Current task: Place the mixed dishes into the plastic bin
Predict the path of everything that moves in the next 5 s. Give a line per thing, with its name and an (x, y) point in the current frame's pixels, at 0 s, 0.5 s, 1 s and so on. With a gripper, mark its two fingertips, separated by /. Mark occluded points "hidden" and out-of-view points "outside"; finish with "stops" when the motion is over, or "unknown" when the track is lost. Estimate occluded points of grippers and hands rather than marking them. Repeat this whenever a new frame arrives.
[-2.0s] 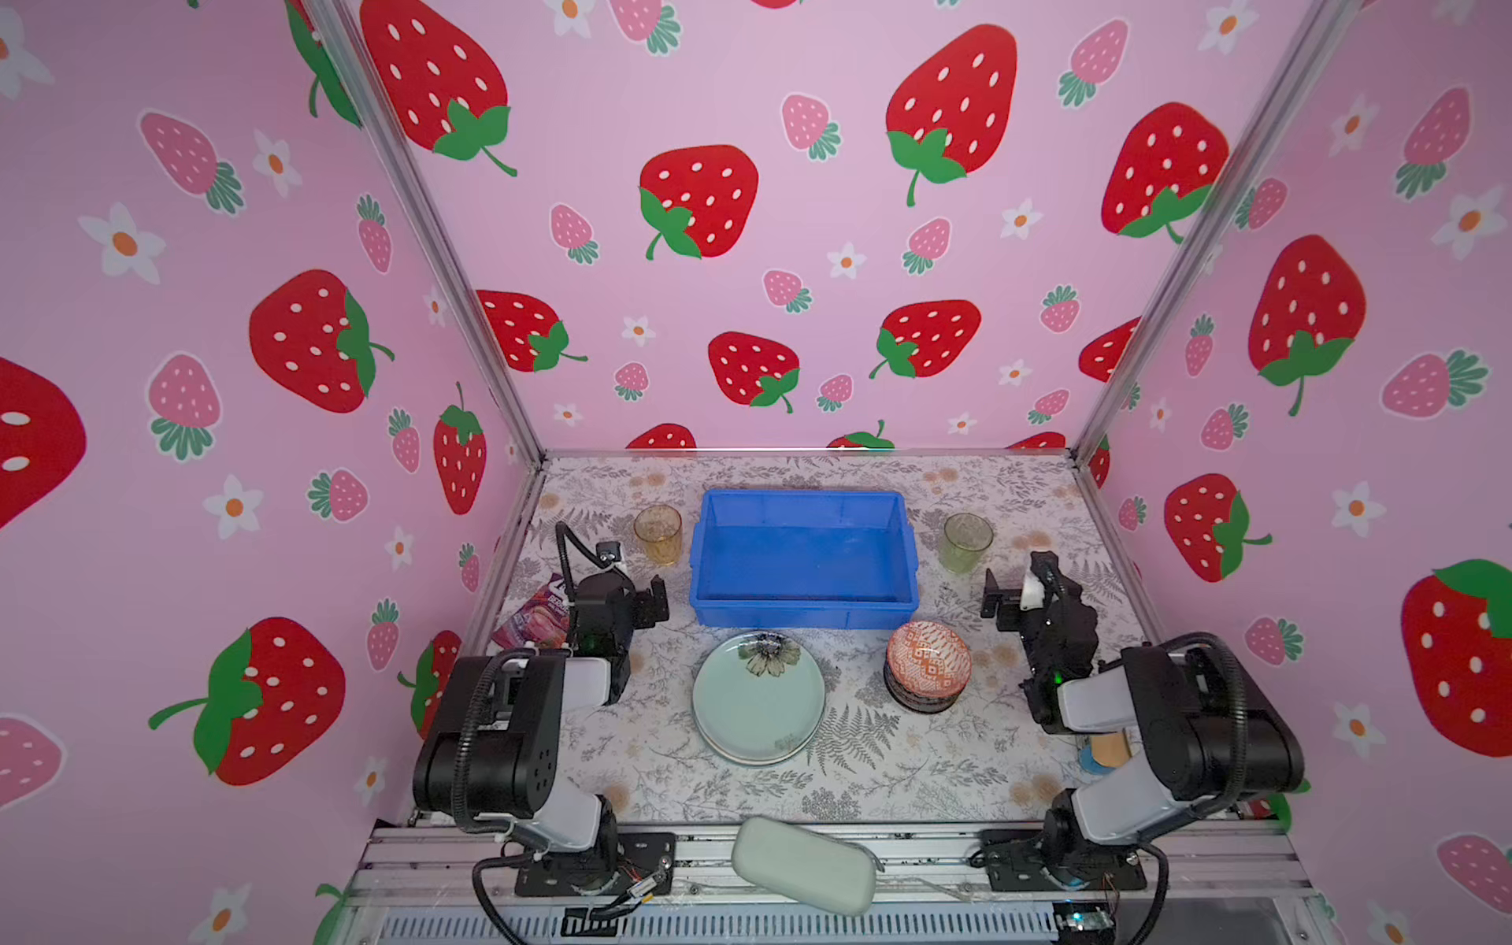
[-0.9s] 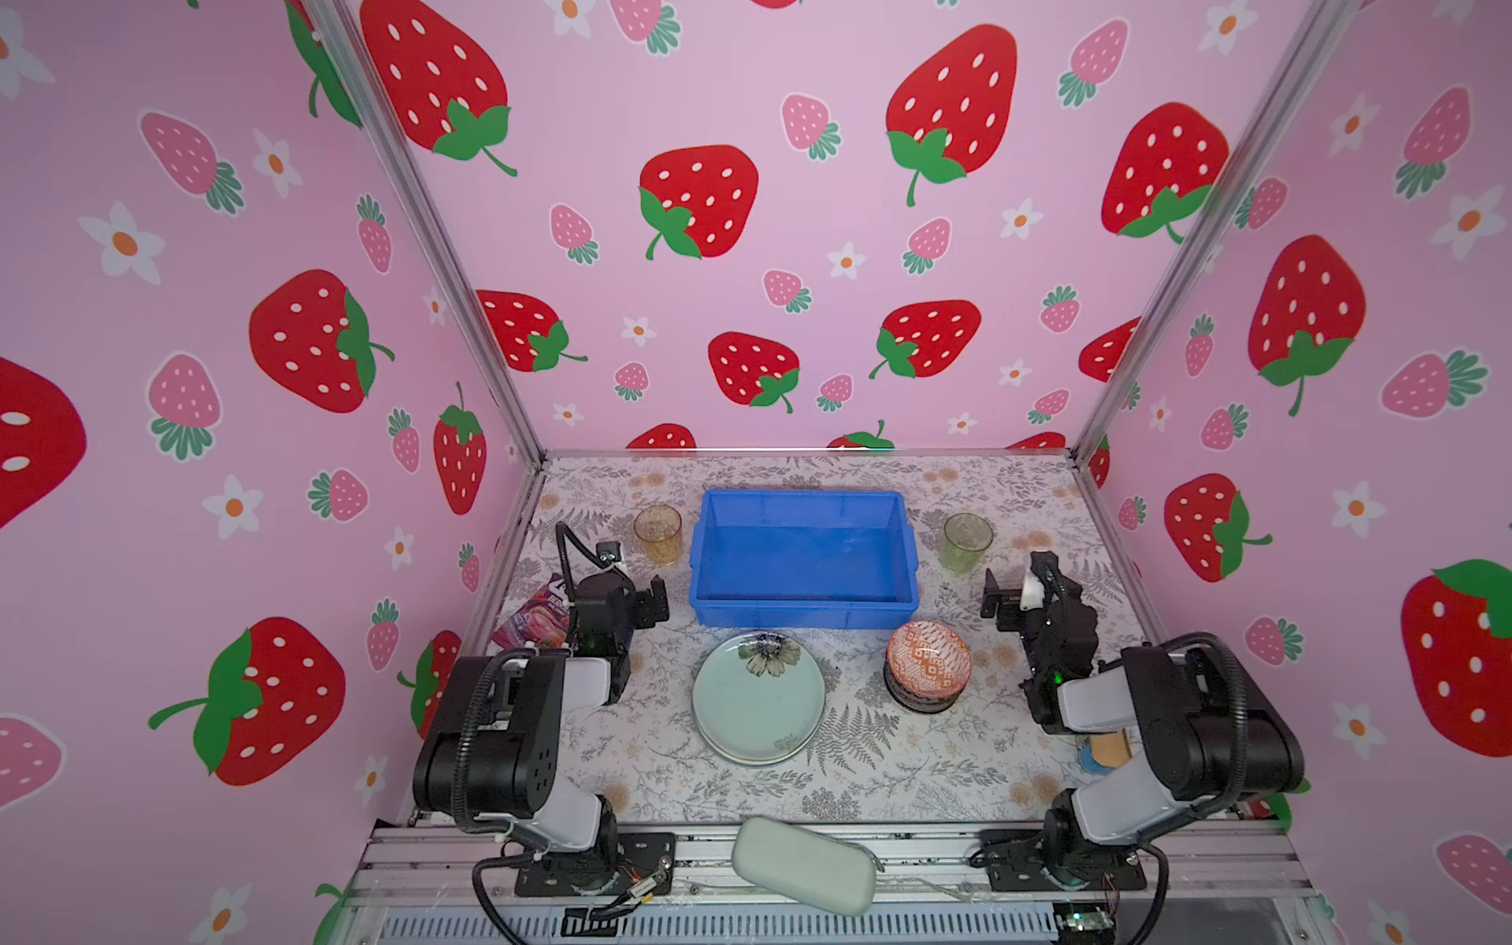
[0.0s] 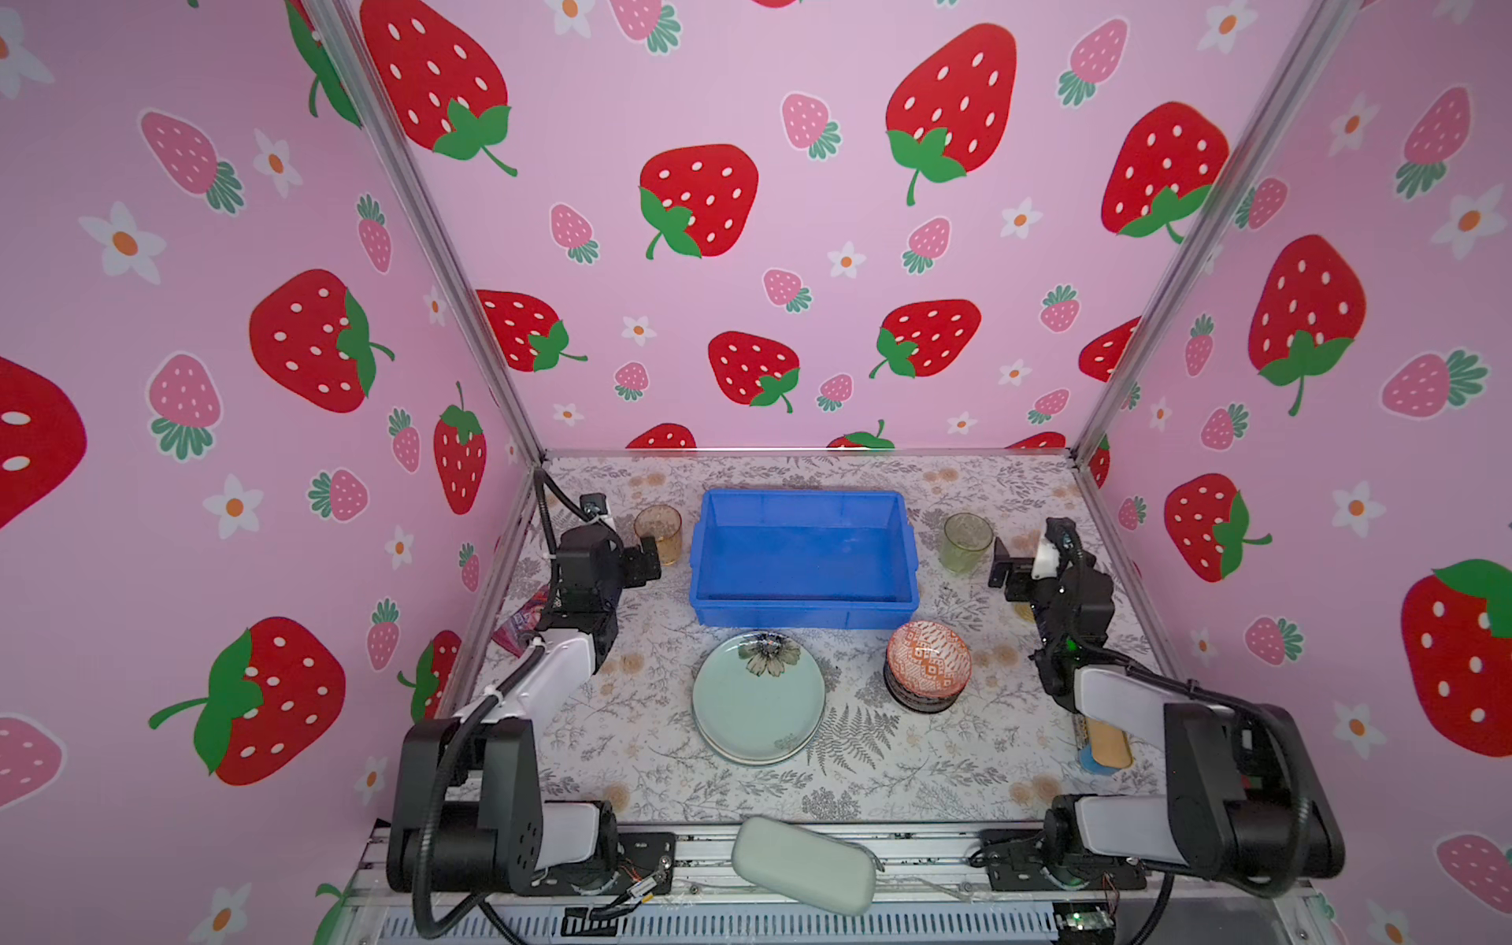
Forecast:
robot's left gripper: (590, 545)/(646, 540) (581, 549)/(638, 530) (580, 646)/(634, 612) (614, 717)/(660, 675) (632, 718)/(672, 673) (658, 704)/(703, 666) (671, 695)/(717, 660) (675, 698)/(720, 663) (683, 692)/(727, 658) (685, 699)/(727, 665) (686, 707)/(709, 688)
robot's right gripper: (1000, 542)/(1059, 545) (998, 470)/(1055, 478) (865, 538)/(921, 529) (800, 626)/(852, 611) (792, 657)/(839, 642) (791, 680)/(832, 671) (784, 687)/(823, 680) (784, 688)/(821, 682) (782, 688)/(816, 683) stops

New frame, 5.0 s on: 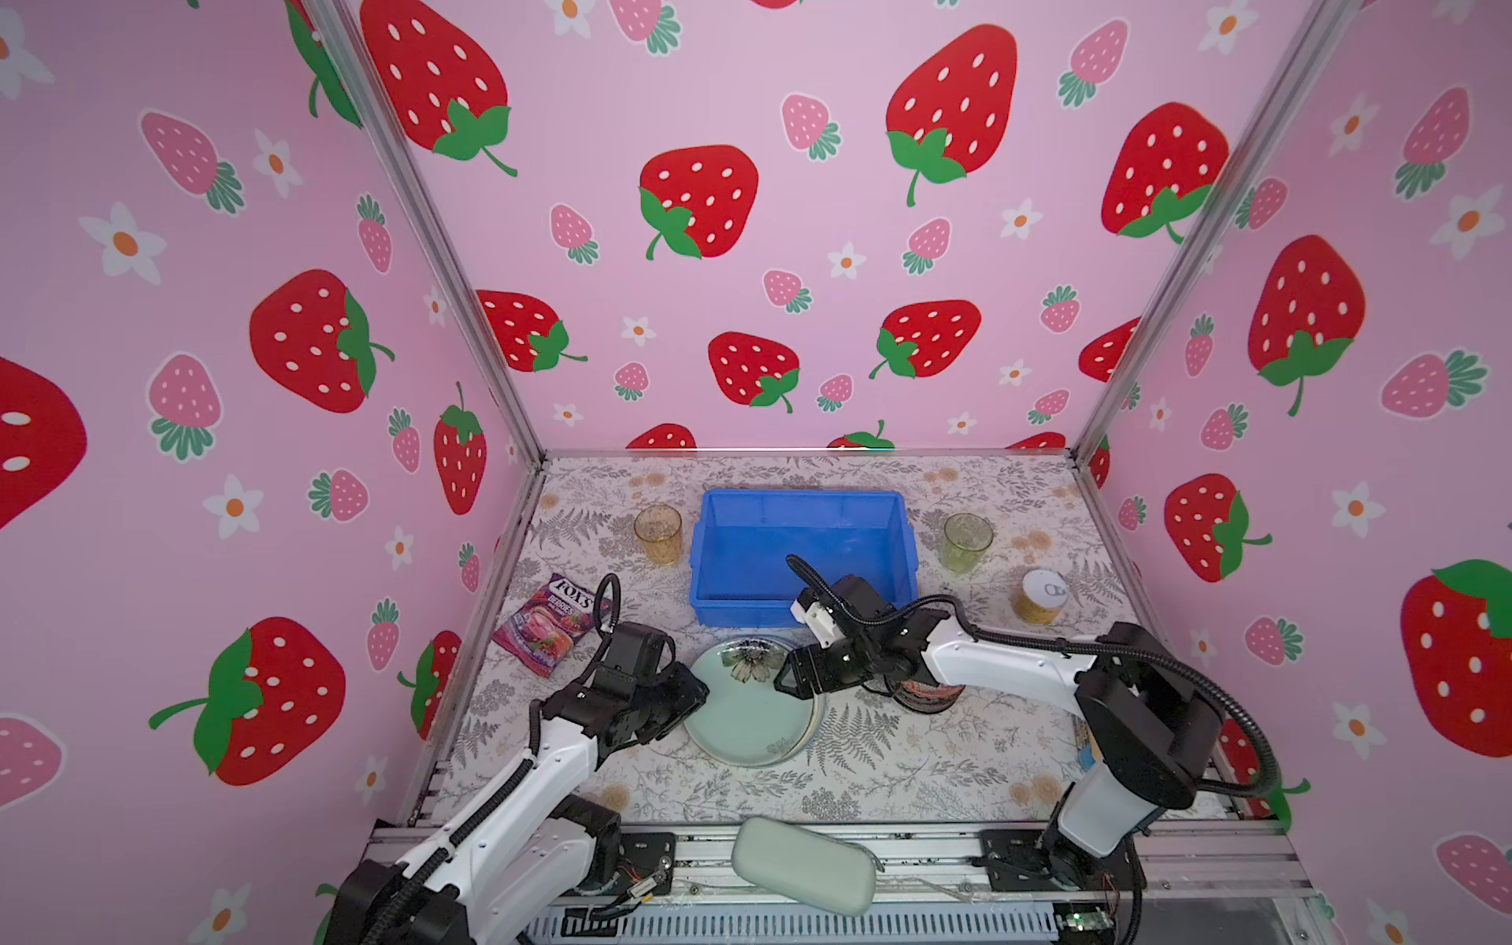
mint green flower plate: (749, 697) (751, 697) (754, 691) (756, 688) (755, 691) (754, 694) (755, 679) (761, 651) (763, 643) (765, 635) (765, 631)
robot's left gripper: (687, 707)/(708, 690) (692, 701)/(701, 693) (703, 690)/(706, 687) (695, 694)/(698, 691) (683, 700)/(686, 698) (693, 700)/(695, 697) (697, 682)/(699, 680) (702, 651)/(704, 649) (705, 643)/(707, 641) stops
robot's right gripper: (775, 686)/(808, 681) (776, 686)/(809, 681) (772, 687)/(804, 682) (766, 677)/(799, 671) (773, 655)/(807, 650) (785, 650)/(818, 649) (797, 645)/(827, 647) (800, 642)/(823, 646) (807, 638)/(820, 642) (813, 632)/(821, 636) (818, 628)/(821, 630)

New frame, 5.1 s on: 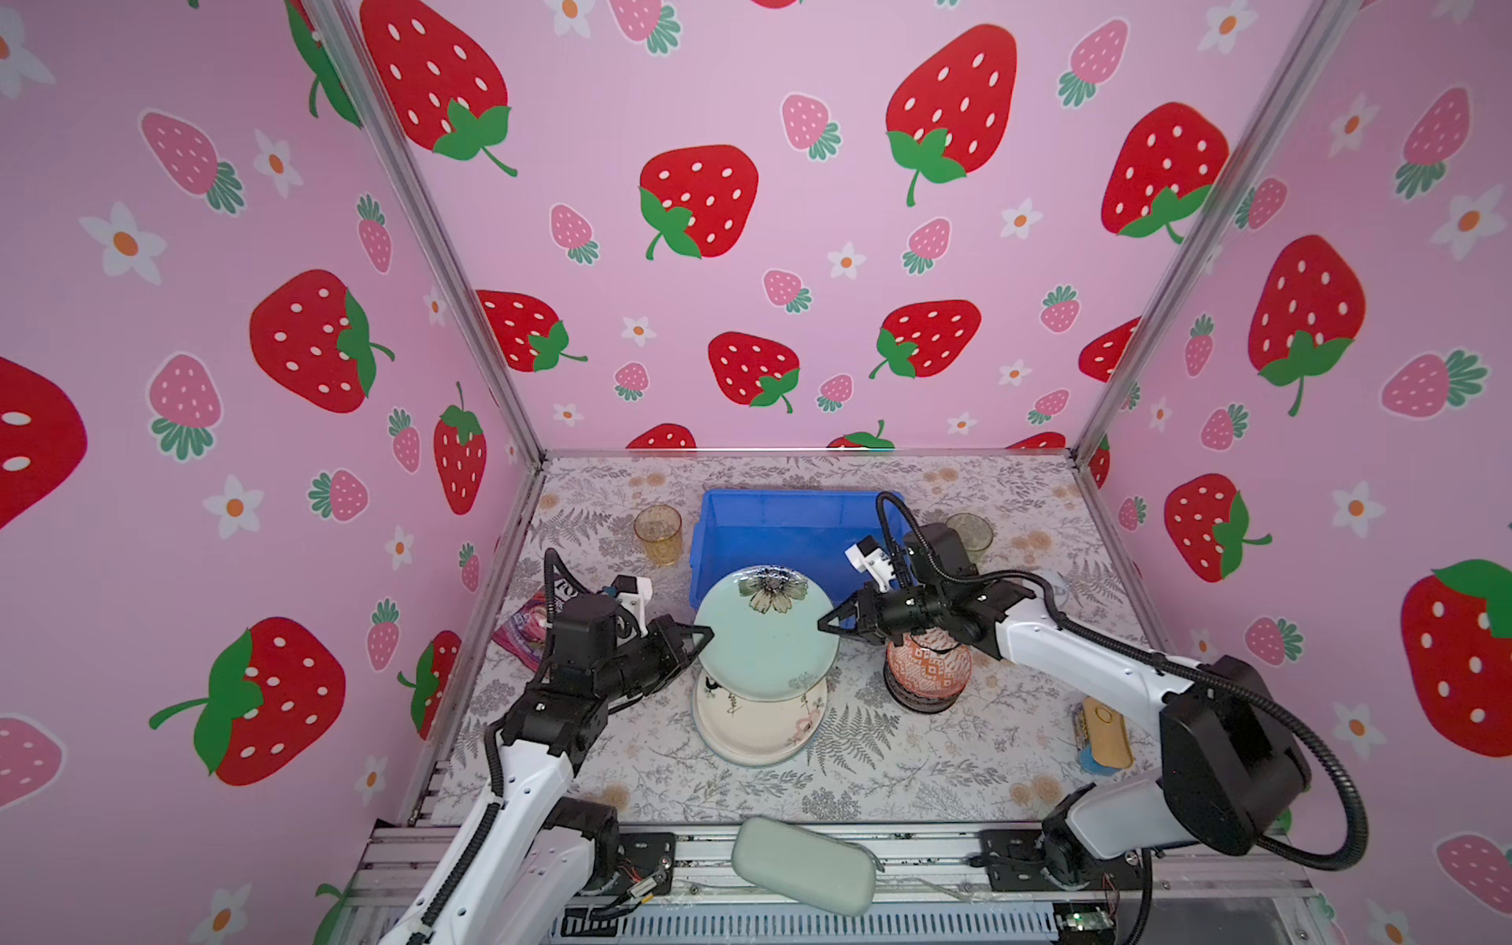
mint green flower plate: (765, 631) (765, 631) (769, 623) (778, 599) (783, 573) (788, 546) (788, 544) (786, 549) (781, 555) stops
robot's left gripper: (708, 633)/(710, 632) (705, 635)/(711, 630) (700, 632)/(715, 618) (691, 626)/(717, 601) (676, 618)/(710, 586) (663, 606)/(700, 574) stops
robot's right gripper: (819, 628)/(821, 629) (820, 624)/(821, 625) (824, 619)/(826, 620) (830, 596)/(831, 597) (833, 573)/(834, 575) (838, 544)/(840, 546) (835, 545)/(837, 546) (832, 548)/(833, 550) (821, 558)/(823, 559) (813, 558)/(815, 560) (809, 559)/(810, 561)

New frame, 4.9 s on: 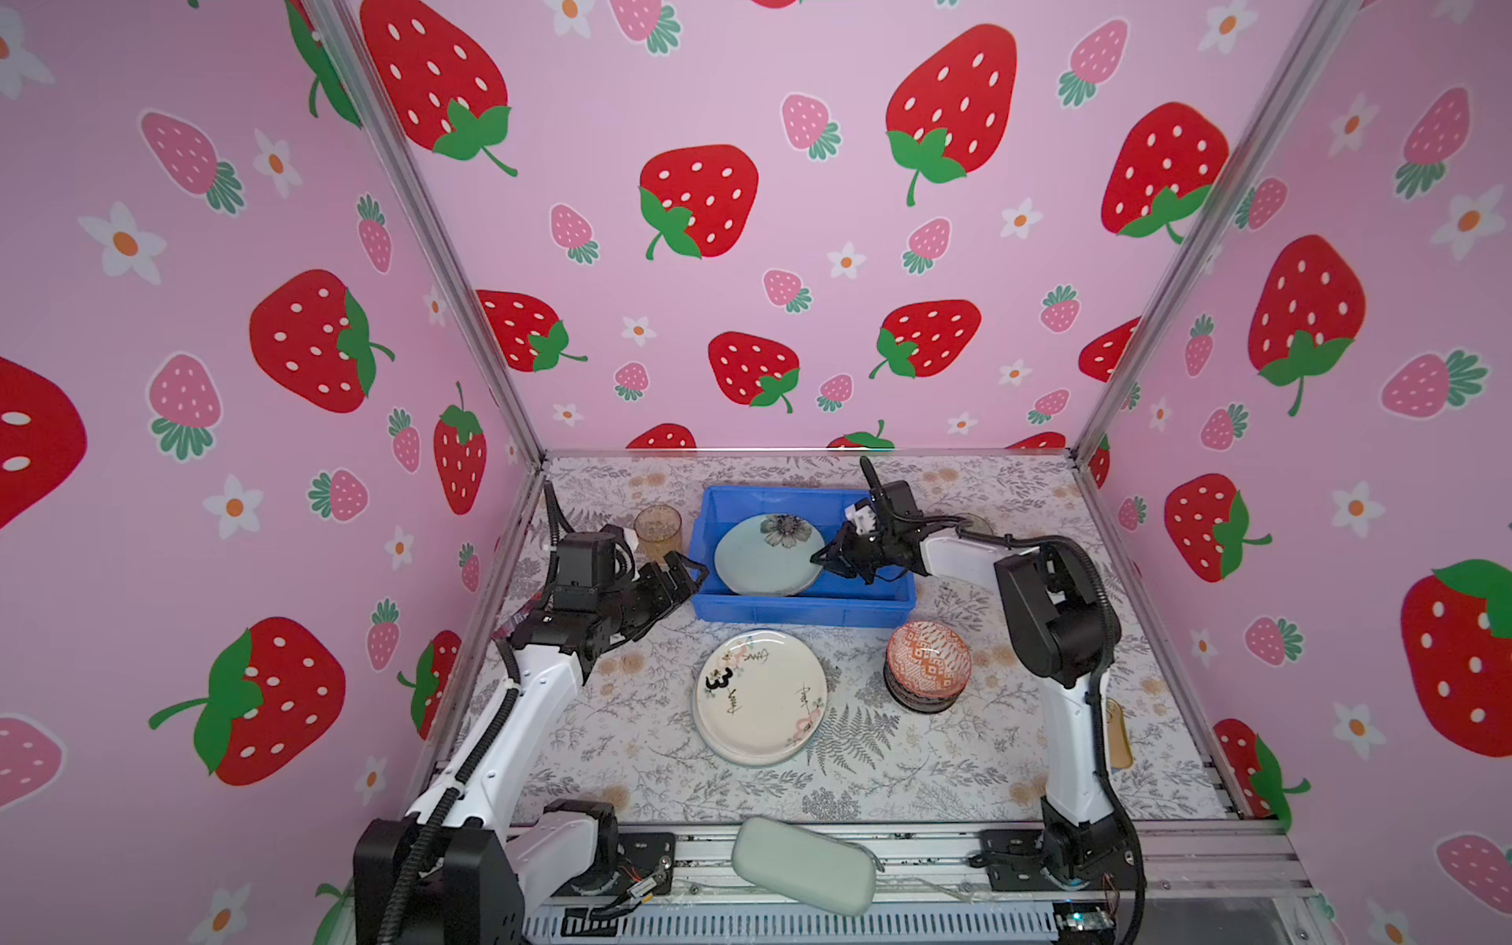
robot's left gripper: (667, 601)/(705, 571) (667, 603)/(705, 572) (668, 607)/(706, 576) (668, 608)/(705, 578) (665, 615)/(703, 583) (644, 650)/(688, 615) (675, 692)/(722, 663) stops
robot's right gripper: (810, 559)/(812, 561) (804, 562)/(806, 564) (795, 549)/(807, 564) (797, 549)/(816, 569) (805, 526)/(835, 545) (793, 530)/(841, 533) (817, 629)/(860, 623) (812, 670)/(850, 667) (799, 676)/(837, 675) stops

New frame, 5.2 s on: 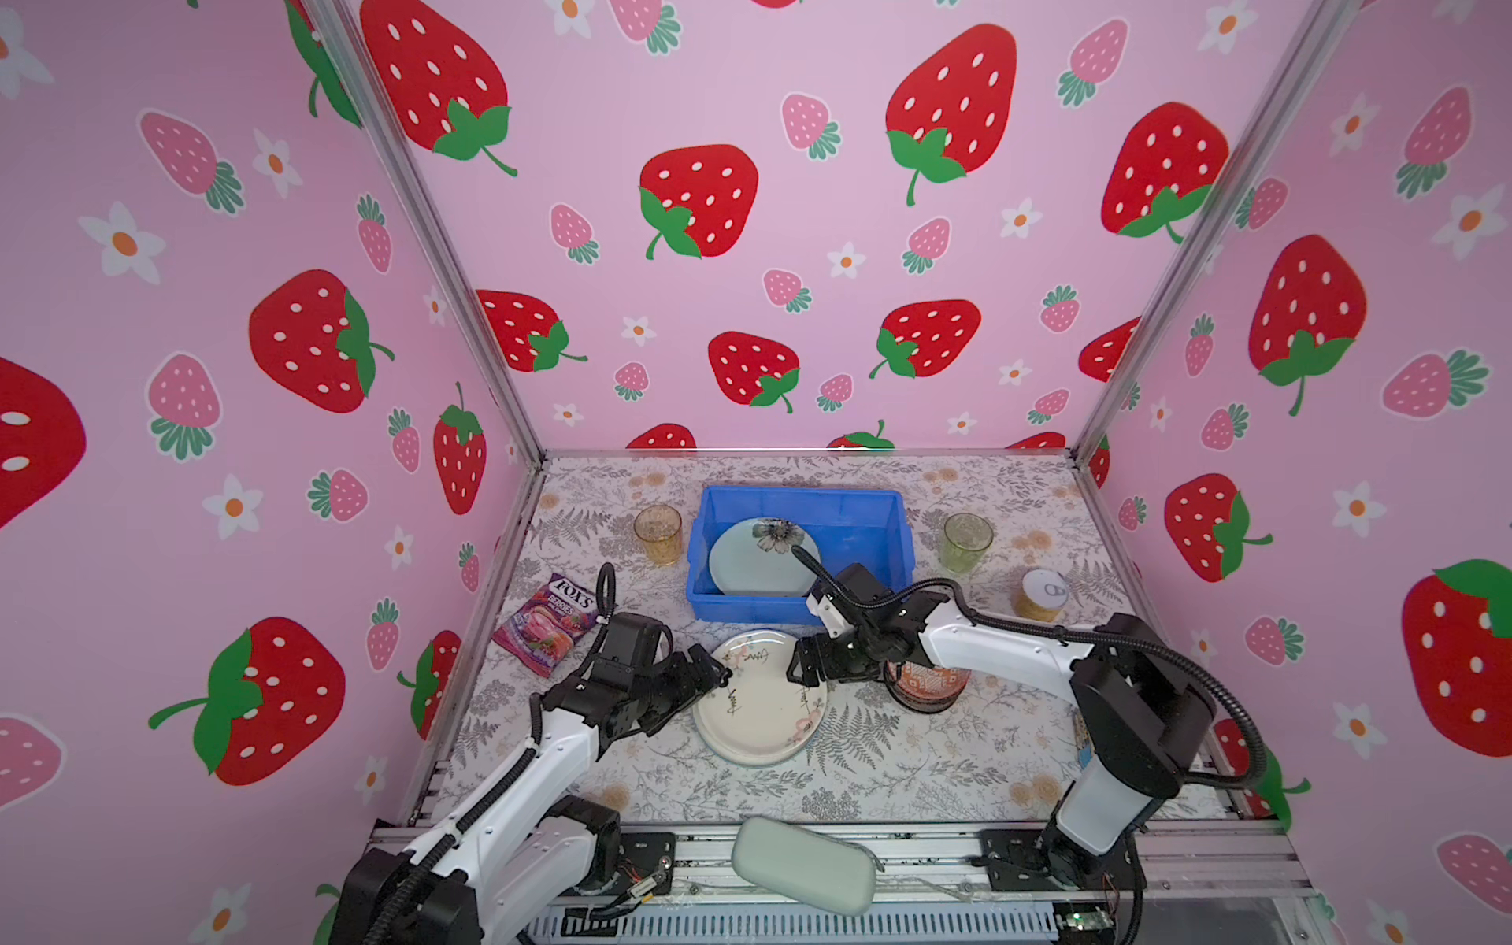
robot's left gripper: (681, 702)/(722, 670) (682, 703)/(723, 671) (683, 703)/(723, 671) (688, 707)/(714, 687) (688, 711)/(712, 692) (686, 713)/(709, 695) (688, 711)/(704, 698) (696, 705)/(702, 699) (697, 698)/(699, 697) (693, 690)/(695, 688) (699, 686)/(700, 684)
robot's right gripper: (789, 677)/(828, 676) (784, 676)/(822, 676) (778, 678)/(815, 677) (774, 679)/(809, 679) (772, 680)/(806, 681) (770, 684)/(804, 684) (769, 686)/(802, 686) (769, 687)/(802, 688) (768, 686)/(801, 686) (763, 666)/(799, 665) (800, 601)/(836, 606)

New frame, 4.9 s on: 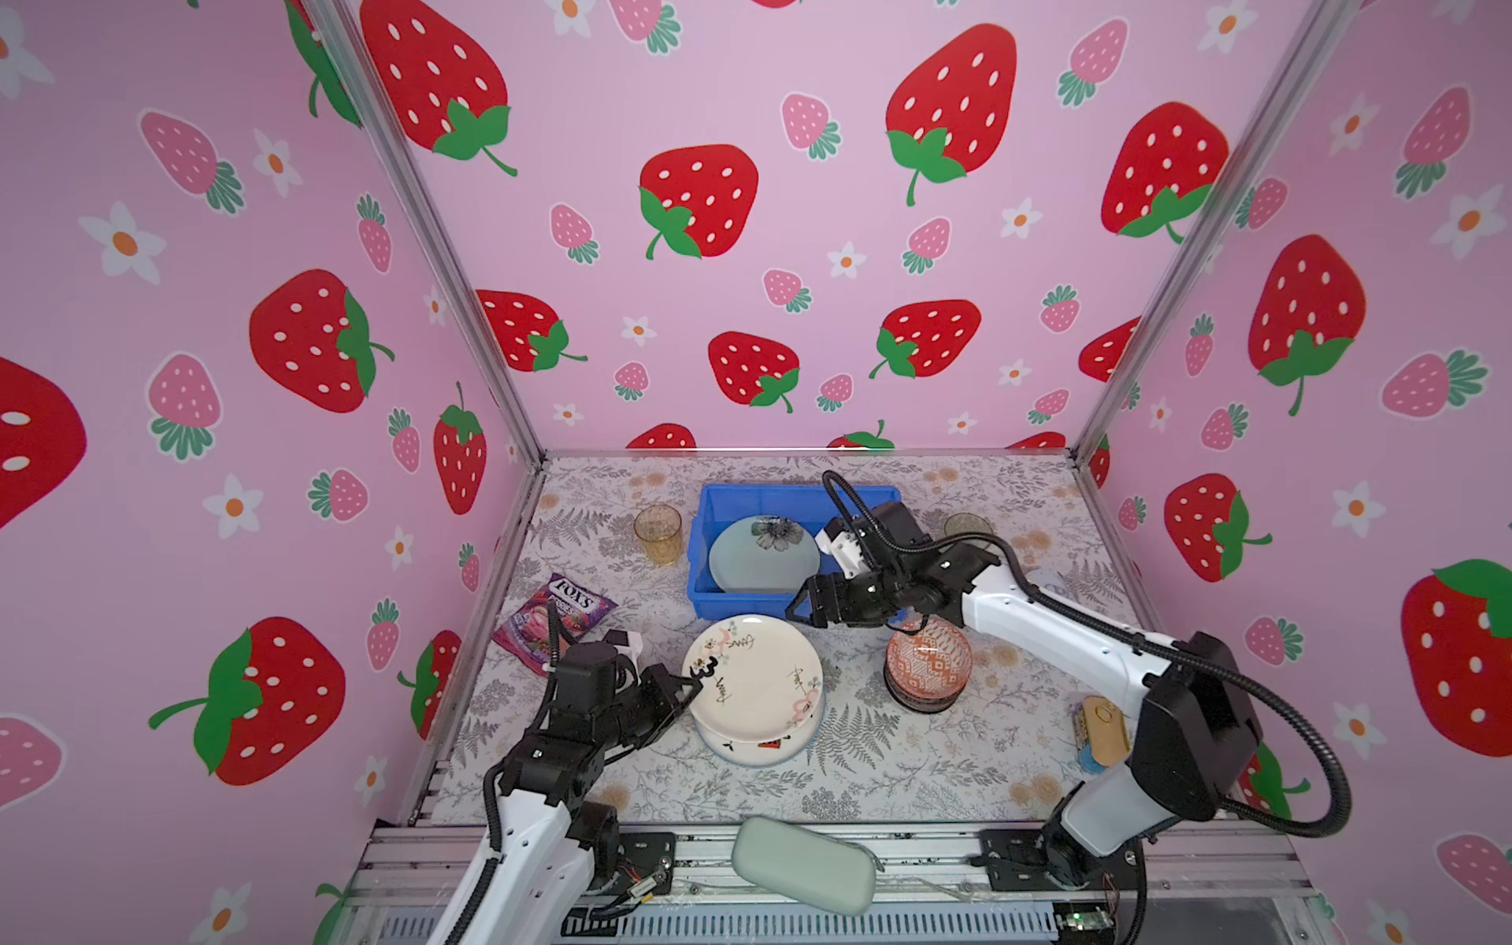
cream floral plate: (754, 678) (765, 657) (771, 628) (776, 615) (781, 608) (785, 597) (787, 565) (789, 526) (784, 526) (772, 542) (768, 546)
robot's left gripper: (697, 686)/(699, 684) (705, 658)/(707, 657) (714, 631)/(715, 630) (717, 618)/(719, 617) (720, 614)/(721, 612) (715, 614)/(728, 602) (697, 609)/(730, 582) (688, 611)/(722, 582) (681, 609)/(715, 580) stops
robot's right gripper: (788, 615)/(825, 618) (826, 592)/(855, 599) (823, 601)/(841, 606) (821, 600)/(828, 603) (829, 597)/(830, 598) (838, 587)/(840, 588) (838, 554)/(839, 555) (837, 525)/(838, 526) (830, 525)/(832, 526) (816, 543)/(817, 544) (812, 546)/(813, 547)

